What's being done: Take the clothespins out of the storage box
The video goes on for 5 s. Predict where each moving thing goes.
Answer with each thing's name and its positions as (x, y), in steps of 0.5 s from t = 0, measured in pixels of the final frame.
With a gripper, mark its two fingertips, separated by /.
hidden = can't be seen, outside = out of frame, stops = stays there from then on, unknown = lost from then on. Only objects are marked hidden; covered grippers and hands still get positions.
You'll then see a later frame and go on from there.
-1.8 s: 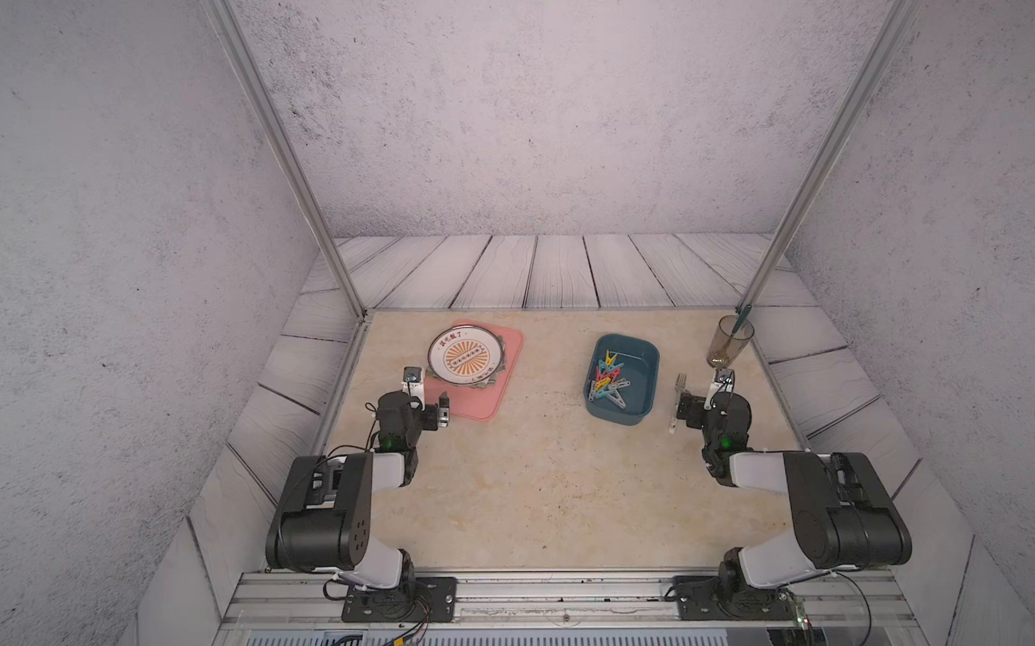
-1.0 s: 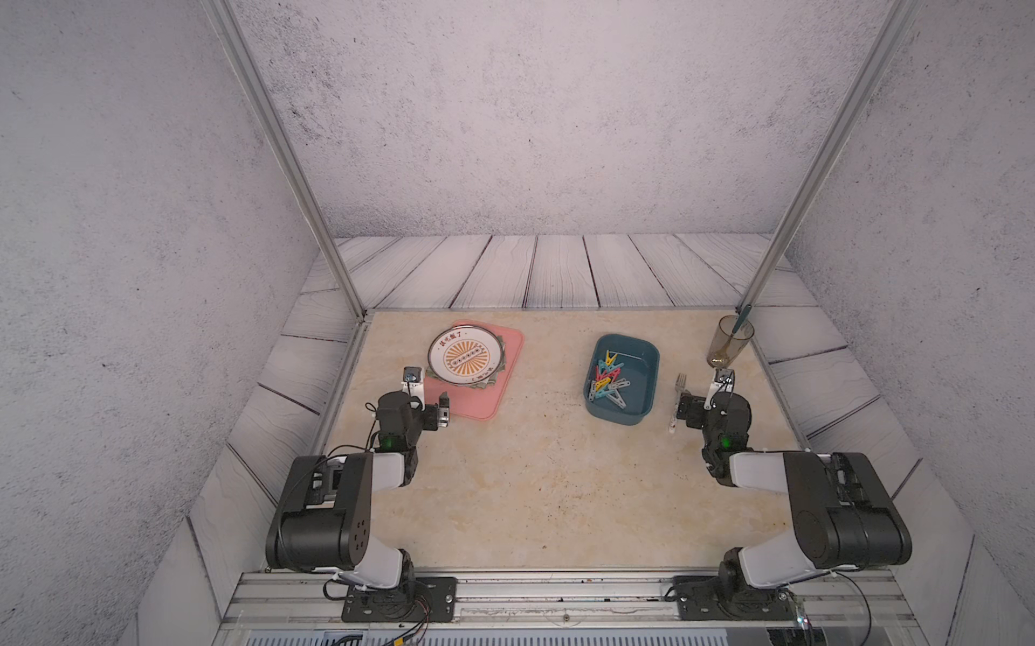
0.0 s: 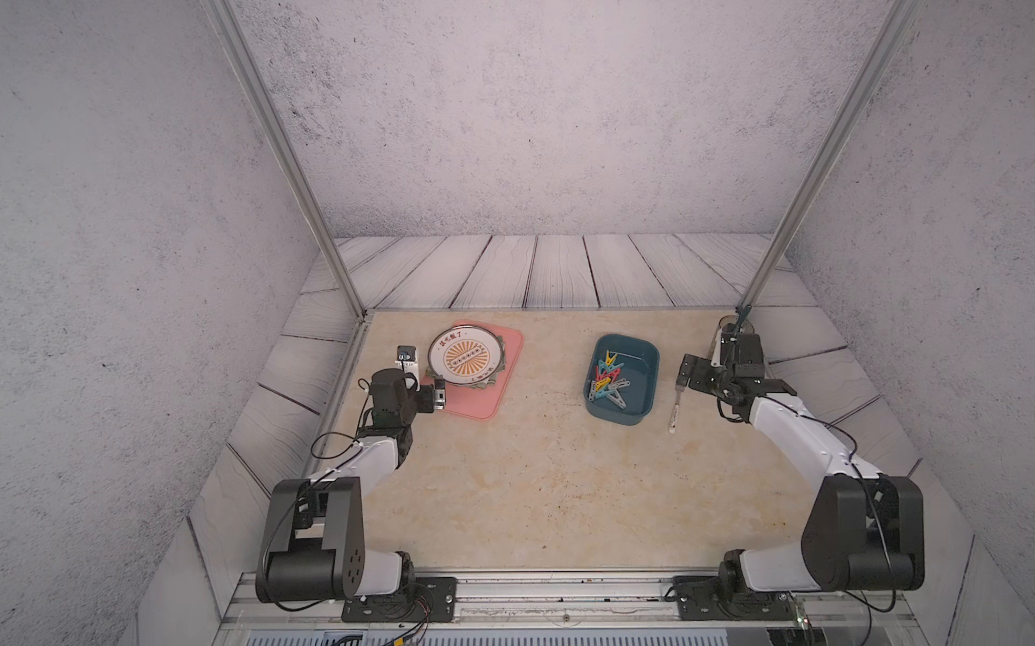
teal storage box: (621, 380) (621, 380) (621, 380) (618, 384) (607, 421) (596, 458) (590, 475) stops
turquoise clothespin: (611, 367) (611, 367) (611, 367) (606, 371) (593, 406) (579, 441) (572, 457) stops
yellow clothespin: (610, 359) (610, 359) (610, 359) (603, 362) (590, 396) (576, 430) (569, 447) (569, 449) (569, 449) hidden hidden
turquoise clothespin: (605, 370) (605, 370) (605, 370) (600, 375) (586, 410) (572, 446) (564, 462) stops
red clothespin: (613, 375) (613, 375) (613, 375) (608, 380) (596, 415) (584, 450) (577, 467) stops
red clothespin: (600, 381) (600, 381) (600, 381) (595, 384) (583, 421) (571, 457) (564, 475) stops
yellow clothespin: (603, 383) (603, 383) (603, 383) (598, 388) (587, 426) (575, 464) (569, 483) stops
grey clothespin: (618, 384) (618, 384) (618, 384) (613, 389) (603, 427) (593, 465) (587, 481) stops
grey clothespin: (618, 397) (618, 397) (618, 397) (613, 404) (604, 443) (595, 482) (590, 501) stops
robot's left gripper: (400, 376)/(440, 378) (414, 377)/(451, 381) (426, 386)/(460, 394) (432, 384)/(464, 394) (446, 376)/(476, 386) (488, 382)/(515, 399) (529, 407)/(546, 437) (563, 418)/(561, 446) (571, 439)/(565, 454) (575, 450)/(568, 465) (576, 456)/(570, 469)
robot's right gripper: (680, 368)/(720, 380) (647, 389)/(671, 397) (644, 394)/(654, 397) (645, 403)/(649, 404) (632, 444)/(635, 445) (628, 486)/(631, 486) (627, 498)/(634, 499) (621, 486)/(636, 483) (630, 494)/(645, 489) (642, 492)/(656, 487) (641, 492)/(655, 488)

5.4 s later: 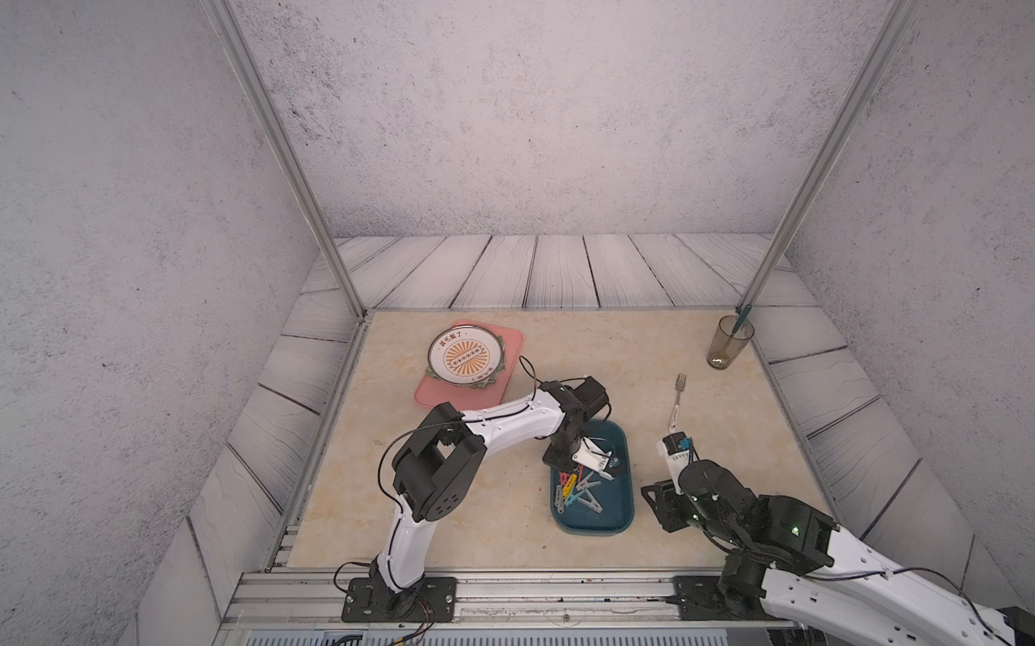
turquoise clothespin: (572, 460) (569, 462) (568, 462) (568, 462) (568, 462) (568, 463) (568, 464) (568, 455) hidden (490, 447) (493, 451)
robot's left gripper: (576, 462)/(571, 473) (575, 468)/(574, 470) (583, 438)/(583, 439) (573, 443)/(571, 454) (581, 450)/(578, 462) (582, 456)/(578, 467) (579, 462)/(576, 470) (583, 450)/(583, 453) (524, 411)/(525, 413) (497, 438)/(499, 441) (496, 429)/(504, 436)

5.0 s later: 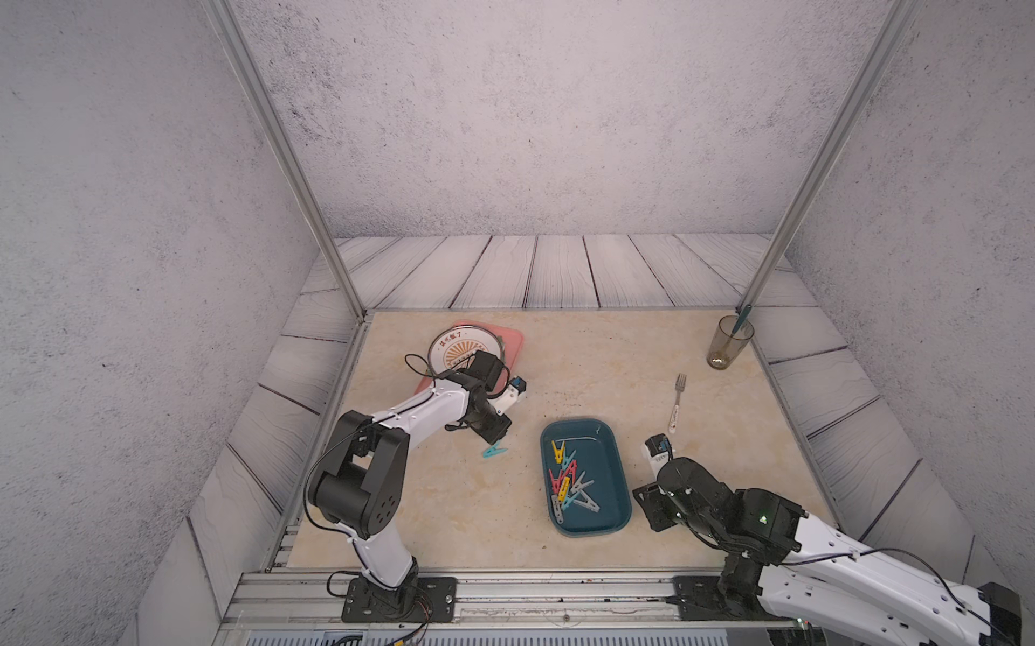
turquoise clothespin: (568, 462) (568, 462) (568, 462) (568, 462) (567, 452) (566, 442) (567, 437) (569, 451) (572, 466) stops
robot's left gripper: (496, 429)/(504, 436) (543, 413)/(552, 422) (563, 437)/(574, 445) (561, 437)/(572, 442) (561, 440)/(571, 444) (564, 437)/(567, 439) (574, 417)/(578, 419) (577, 452)/(580, 454) (569, 447)/(581, 454) stops

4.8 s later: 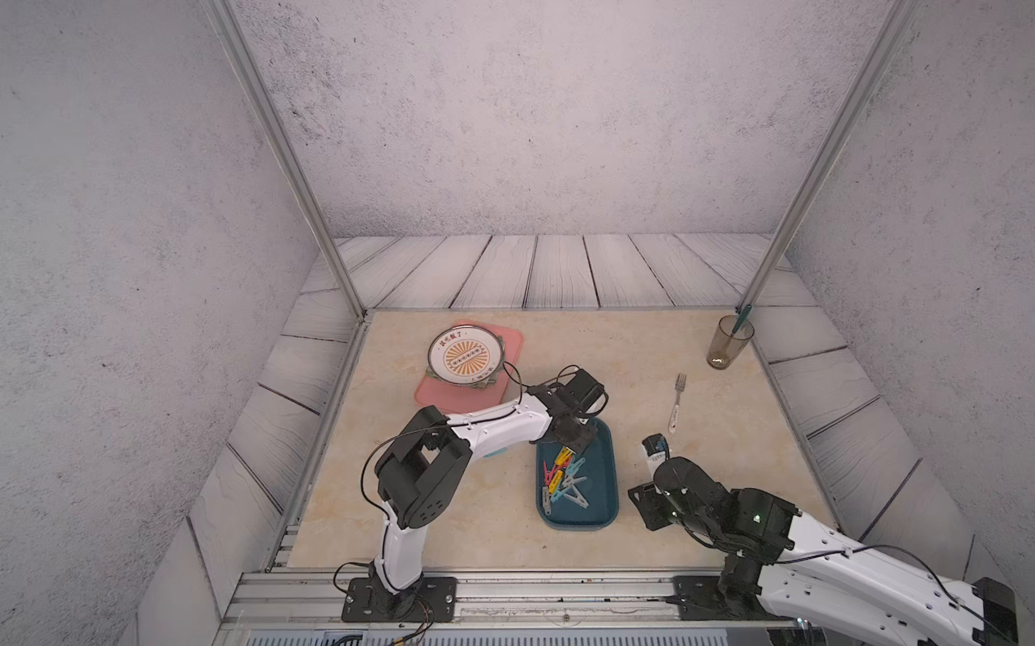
yellow clothespin: (563, 457) (562, 459) (558, 446) (541, 431) (515, 447) stops
robot's left gripper: (573, 434)/(584, 441) (571, 447)/(581, 454) (574, 446)/(575, 447) (534, 397)/(536, 398) (518, 438)/(520, 439) (518, 427)/(528, 432) (574, 427)/(584, 437) (581, 463)/(590, 472) (579, 466)/(589, 474) (579, 448)/(588, 456) (577, 448)/(587, 458)

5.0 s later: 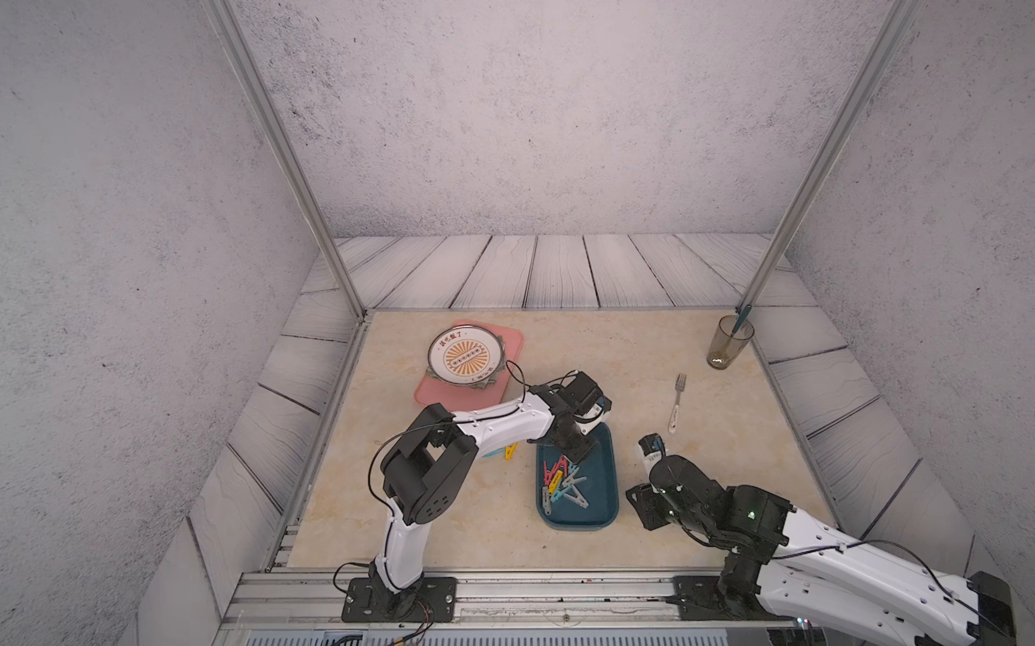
turquoise clothespin: (572, 467) (571, 468) (569, 467) hidden hidden (482, 436) (482, 444) stops
robot's left gripper: (577, 448)/(587, 458) (576, 457)/(586, 467) (578, 456)/(580, 458) (571, 419)/(573, 421) (504, 412)/(506, 414) (490, 424)/(492, 425) (485, 436)/(491, 439) (496, 422)/(504, 427) (547, 444)/(555, 453) (557, 454)/(569, 464) (553, 448)/(568, 460)

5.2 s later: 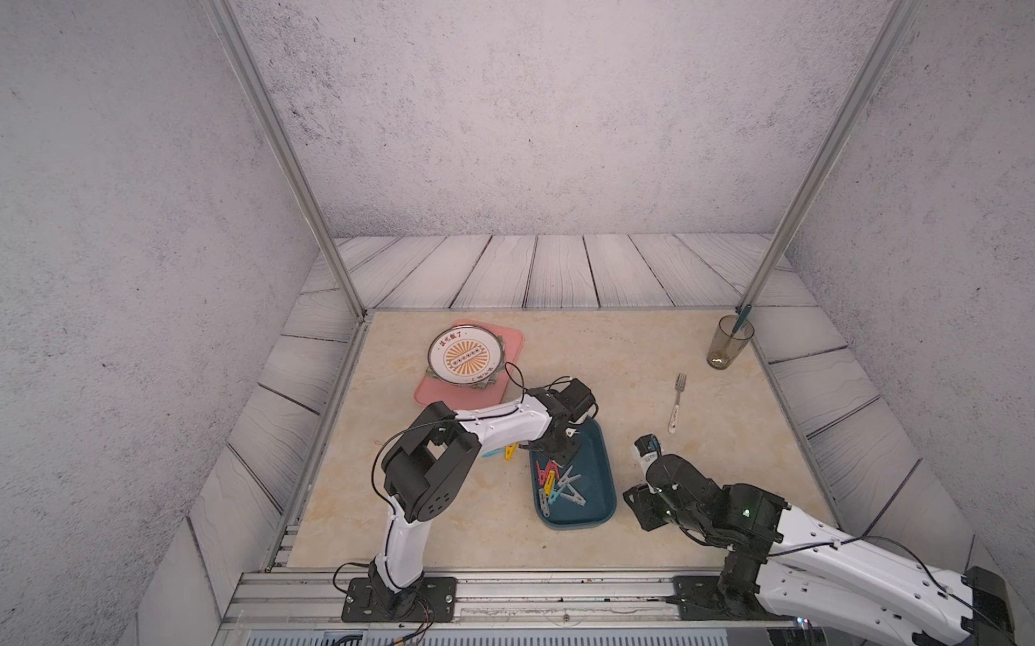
robot's left gripper: (551, 448)/(566, 460) (556, 453)/(571, 466) (560, 457)/(573, 470) (556, 448)/(570, 464) (552, 456)/(567, 471) (555, 459)/(567, 470) (559, 461)/(564, 467) (552, 459)/(566, 473) (556, 464)/(563, 472) (565, 436)/(571, 442) (510, 438)/(517, 442)

